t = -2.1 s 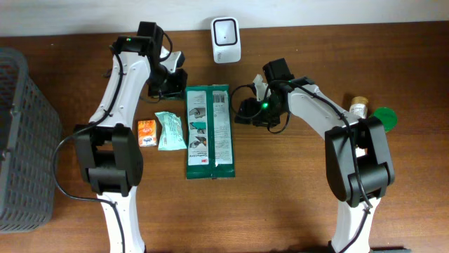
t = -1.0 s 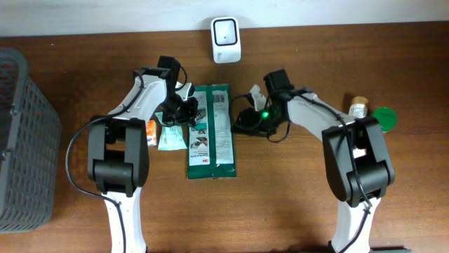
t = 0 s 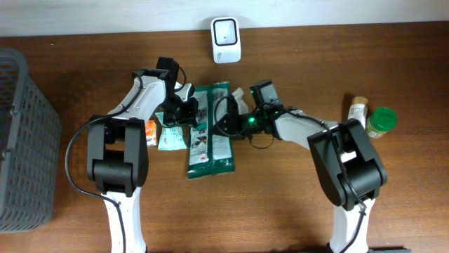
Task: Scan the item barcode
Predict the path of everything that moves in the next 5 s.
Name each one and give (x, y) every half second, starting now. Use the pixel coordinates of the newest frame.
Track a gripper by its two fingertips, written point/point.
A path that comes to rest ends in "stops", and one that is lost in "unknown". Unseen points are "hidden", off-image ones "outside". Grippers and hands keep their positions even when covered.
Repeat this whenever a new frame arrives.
large green 3M packet: (210, 130) (210, 132) (213, 132) (223, 123) (223, 97) (239, 57) (252, 28) (255, 40) (255, 39) (255, 38) (278, 63)
robot's left gripper: (197, 126)/(197, 126) (198, 127)/(198, 127) (198, 130)/(198, 130) (161, 99)/(167, 98) (132, 96)/(161, 87) stops
robot's right gripper: (212, 132)/(216, 133) (213, 132)/(216, 133) (217, 138)/(217, 138) (227, 130)/(228, 130) (226, 117)/(226, 117) (247, 59)/(247, 59) (259, 34)/(259, 34) (262, 46)/(262, 46) (261, 44)/(261, 44) (257, 44)/(257, 43) (282, 70)/(283, 70)

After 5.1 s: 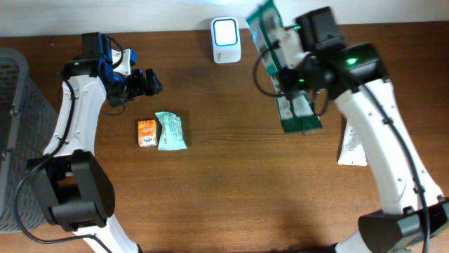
large green 3M packet: (284, 69) (330, 119) (332, 123) (323, 127) (317, 129) stops
small mint-green pouch: (170, 131) (170, 131) (170, 131) (170, 131) (170, 131) (170, 131) (170, 131) (170, 131) (181, 127) (201, 130) (206, 129)
robot's left gripper: (132, 96)/(161, 87) (132, 96)/(161, 87) (132, 96)/(161, 87) (132, 96)/(161, 87) (132, 96)/(161, 87) (132, 96)/(161, 87) (79, 72)/(110, 59) (69, 75)/(100, 60) (78, 77)/(110, 63) (83, 76)/(115, 63) (87, 75)/(119, 63)
robot's right gripper: (289, 81)/(289, 81) (330, 123)/(330, 123) (360, 127)/(377, 131) (349, 110)/(367, 115) (251, 98)/(266, 96) (197, 109)/(210, 104) (163, 112)/(176, 104) (147, 129)/(157, 122) (171, 122)/(182, 117) (202, 129)/(214, 122) (228, 117)/(241, 112)

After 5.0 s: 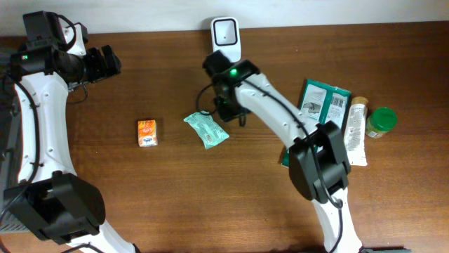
small mint-green pouch: (206, 129) (199, 130) (193, 134) (194, 131) (194, 131) (208, 126) (220, 112) (215, 121) (218, 118) (227, 106) (237, 95)
robot's right gripper: (228, 117)/(241, 112) (215, 144)/(227, 139) (186, 143)/(197, 136) (204, 118)/(212, 107) (196, 124)/(200, 120) (212, 117)/(213, 117) (230, 105)/(230, 105) (221, 118)/(237, 119) (220, 119)/(231, 118) (220, 119)/(220, 119) (242, 93)/(242, 93)

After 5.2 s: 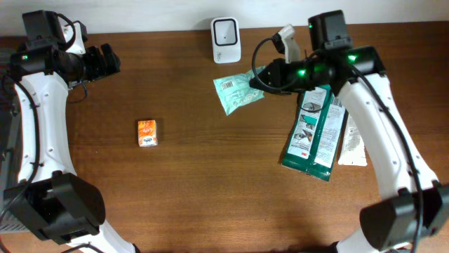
small mint-green pouch: (241, 90) (238, 79) (237, 43) (238, 8) (235, 12) (233, 14) (232, 5) (278, 61) (315, 115) (321, 140) (322, 140)
robot's right gripper: (253, 86)/(253, 86) (267, 91)/(267, 91) (246, 37)/(246, 37) (238, 7)/(238, 7) (236, 12)/(236, 12) (234, 14)/(234, 13) (237, 1)/(237, 1) (264, 49)/(264, 49) (336, 115)/(336, 115) (330, 134)/(335, 135) (325, 135)/(337, 138)

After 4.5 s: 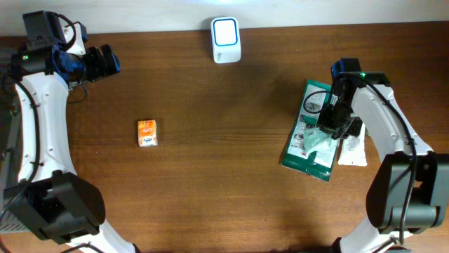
small orange pack: (147, 133) (147, 133) (147, 133) (147, 133) (147, 133) (147, 133) (147, 133) (147, 133) (148, 133) (149, 134) (202, 121)
robot's right gripper: (330, 134)/(335, 135) (325, 135)/(337, 138) (316, 122)/(330, 125) (305, 123)/(318, 125) (298, 113)/(311, 116) (252, 101)/(265, 102) (164, 112)/(174, 112) (149, 124)/(160, 121) (151, 137)/(158, 134) (156, 136)/(156, 136) (224, 112)/(224, 112)

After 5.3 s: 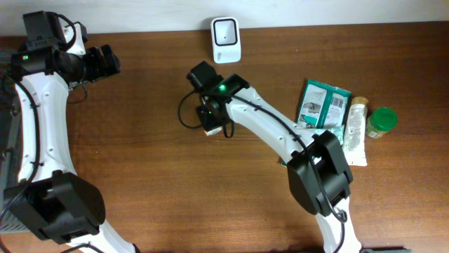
small orange pack: (211, 122) (228, 131) (228, 131) (228, 131) (229, 130) (222, 128) (218, 106) (245, 82) (246, 97) (259, 27) hidden
robot's right gripper: (215, 121)/(215, 121) (235, 127)/(244, 123) (231, 128)/(243, 124) (229, 131)/(238, 128) (232, 131)/(232, 131) (227, 130)/(227, 130) (222, 107)/(222, 108) (248, 84)/(248, 84) (252, 97)/(252, 97) (258, 17)/(258, 17) (242, 24)/(242, 23)

